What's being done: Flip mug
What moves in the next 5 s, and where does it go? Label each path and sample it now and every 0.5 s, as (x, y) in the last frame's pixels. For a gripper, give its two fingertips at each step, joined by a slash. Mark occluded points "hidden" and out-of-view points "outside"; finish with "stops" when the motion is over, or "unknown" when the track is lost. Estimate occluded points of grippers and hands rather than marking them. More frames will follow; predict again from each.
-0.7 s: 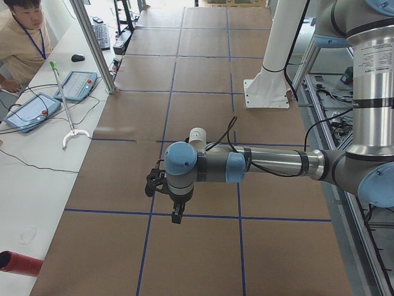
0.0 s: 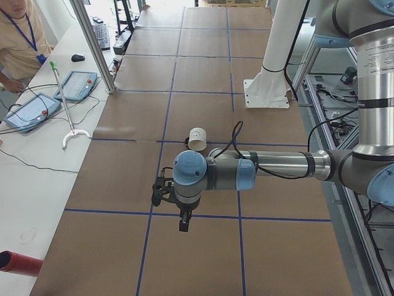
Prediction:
black two-finger gripper: (183, 231)/(184, 220) (189, 228)/(189, 213) (190, 222)/(189, 205) (187, 213)/(185, 195) (184, 205)/(181, 185) (185, 181)/(181, 160) (188, 162)/(185, 142) (192, 154)/(190, 136) (196, 147)/(194, 130) (197, 144)/(196, 131) (198, 141)/(197, 135)

